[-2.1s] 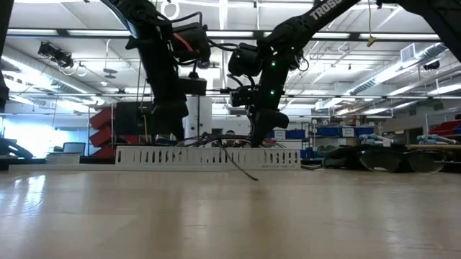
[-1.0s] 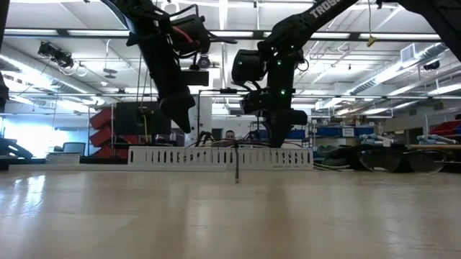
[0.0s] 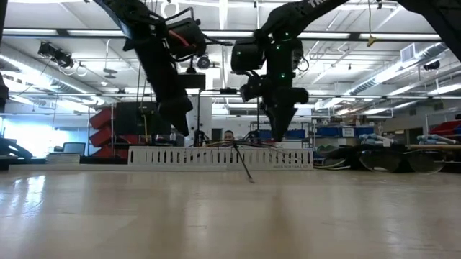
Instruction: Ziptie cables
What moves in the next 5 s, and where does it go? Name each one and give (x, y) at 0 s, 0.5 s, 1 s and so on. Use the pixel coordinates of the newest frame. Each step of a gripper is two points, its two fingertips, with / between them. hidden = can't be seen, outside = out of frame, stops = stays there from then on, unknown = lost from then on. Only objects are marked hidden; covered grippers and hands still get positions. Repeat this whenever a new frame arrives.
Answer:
black zip tie: (241, 160) (241, 160) (241, 160) (241, 160) (239, 148) (231, 99) (229, 96) stops
robot's left gripper: (187, 133)/(188, 135) (187, 118)/(188, 119) (190, 117)/(191, 118) (191, 116)/(192, 117) (191, 116)/(192, 117) (191, 117)/(192, 118) (189, 119)/(190, 120) (188, 121)/(189, 122) (203, 104)/(205, 104) (208, 115)/(208, 118) (230, 129)/(229, 136)
robot's right gripper: (276, 139)/(274, 139) (222, 110)/(222, 110) (225, 127)/(225, 127) (226, 131)/(226, 131) (226, 132)/(226, 132) (233, 146)/(233, 146) (234, 144)/(234, 144) (238, 148)/(238, 148) (241, 150)/(241, 150) (241, 145)/(241, 145) (240, 142)/(240, 142)

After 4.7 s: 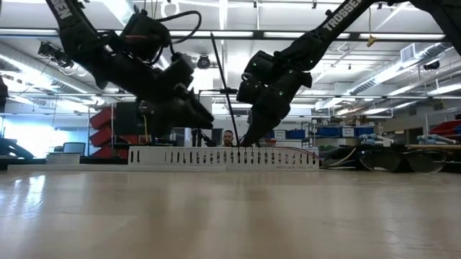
black zip tie: (228, 96) (228, 97) (228, 97) (233, 97) (231, 97) (231, 97) (233, 96) (232, 96) (230, 99) (228, 101) (231, 119)
robot's left gripper: (214, 121)/(213, 127) (237, 134)/(236, 142) (238, 137)/(237, 143) (240, 136)/(240, 136) (239, 133)/(239, 133) (237, 140)/(237, 140) (243, 145)/(243, 145) (240, 141)/(240, 141) (235, 145)/(235, 145) (233, 149)/(233, 149) (234, 157)/(235, 158)

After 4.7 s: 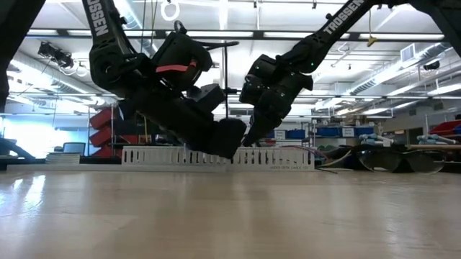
black zip tie: (227, 102) (233, 131) (240, 160) (244, 167) (247, 171) (247, 172) (247, 172) (247, 172) (247, 172) (244, 172) (234, 172)
robot's left gripper: (232, 154)/(232, 154) (237, 158)/(239, 161) (215, 126)/(220, 135) (154, 118)/(150, 127) (126, 113)/(123, 120) (142, 110)/(141, 117) (147, 108)/(146, 115) stops
robot's right gripper: (242, 142)/(242, 142) (243, 142)/(243, 142) (244, 140)/(244, 141) (229, 117)/(229, 117) (231, 131)/(231, 132) (265, 122)/(265, 122) (302, 128)/(303, 128) (315, 142)/(317, 140) (316, 166)/(319, 161) (316, 162)/(317, 162) (313, 152)/(313, 152)

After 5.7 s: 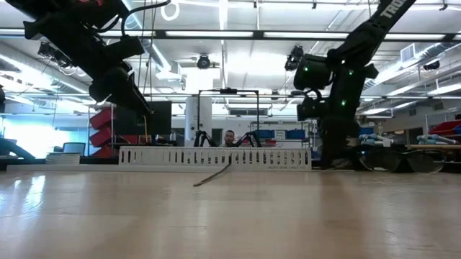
white duct cover: (116, 168) (116, 168) (116, 168) (116, 168) (116, 168) (116, 168) (116, 168) (116, 168) (116, 168) (127, 168) (145, 168)
black zip tie: (218, 173) (216, 173) (216, 173) (216, 173) (216, 173) (213, 172) (210, 171) (207, 170) (207, 170) (216, 168) (231, 165)
robot's left gripper: (149, 108)/(149, 113) (149, 108)/(149, 113) (149, 107)/(149, 113) (147, 96)/(145, 101) stops
robot's right gripper: (322, 169)/(322, 169) (326, 168)/(326, 168) (323, 146)/(322, 146) (256, 99)/(259, 107) (212, 123)/(214, 129) (193, 155)/(195, 155) (186, 143)/(191, 143) (188, 148)/(193, 151) (190, 167)/(196, 166) (194, 177)/(200, 174) (203, 170)/(206, 167)

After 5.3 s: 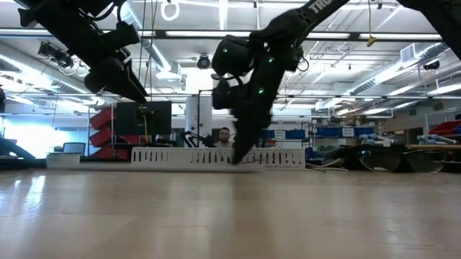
white slotted cable duct: (218, 158) (218, 158) (218, 158) (218, 158) (218, 158) (218, 158) (218, 158) (218, 158) (215, 158) (211, 158) (198, 158)
white duct cover: (156, 168) (161, 169) (161, 169) (224, 172) (303, 175) (343, 177) (369, 180) (395, 183) (400, 183) (404, 186) (424, 200)
black zip tie: (240, 163) (223, 169) (223, 169) (223, 167) (224, 166) (223, 167) (223, 168) (223, 170) (231, 171) (243, 175) (230, 189)
robot's left gripper: (146, 95)/(145, 101) (149, 93)/(148, 99) (150, 92)/(150, 97) (150, 92)/(150, 97) (152, 90)/(151, 96) (155, 89)/(154, 94) (153, 93)/(151, 96) (166, 109)/(162, 114) (172, 152)/(169, 158) (158, 169)/(157, 169) (115, 174)/(115, 174)
robot's right gripper: (230, 162)/(231, 161) (278, 158)/(276, 158) (239, 156)/(239, 156) (283, 177)/(283, 177) (328, 89)/(328, 89) (273, 159)/(273, 159) (352, 180)/(352, 180) (329, 68)/(329, 68) (346, 27)/(346, 27) (338, 23)/(338, 23) (336, 27)/(336, 27)

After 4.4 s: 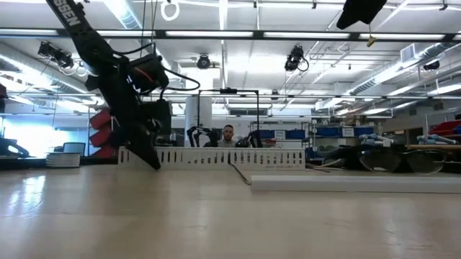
white slotted cable duct: (212, 158) (210, 157) (150, 161) (166, 163) stops
white duct cover: (400, 183) (421, 195) (432, 219) (432, 219) (432, 219) (432, 219) (432, 219) (432, 219) (432, 219) (432, 219) (424, 216)
black zip tie: (239, 172) (256, 187) (126, 198) (157, 204) stops
bundle of colored cables: (243, 160) (252, 159) (223, 164) (243, 165) stops
robot's left gripper: (159, 168)/(159, 169) (134, 167)/(134, 167) (44, 180)/(44, 180) (47, 175)/(23, 172) (120, 99)/(101, 94) (173, 50)/(157, 40) (180, 48)/(166, 41) (180, 48)/(165, 42) (182, 48)/(167, 42) stops
robot's right gripper: (340, 24)/(340, 24) (336, 28)/(336, 28) (339, 24)/(339, 24) (339, 23)/(338, 24) (345, 19)/(337, 32) outside/(457, 163) outside outside outside outside outside

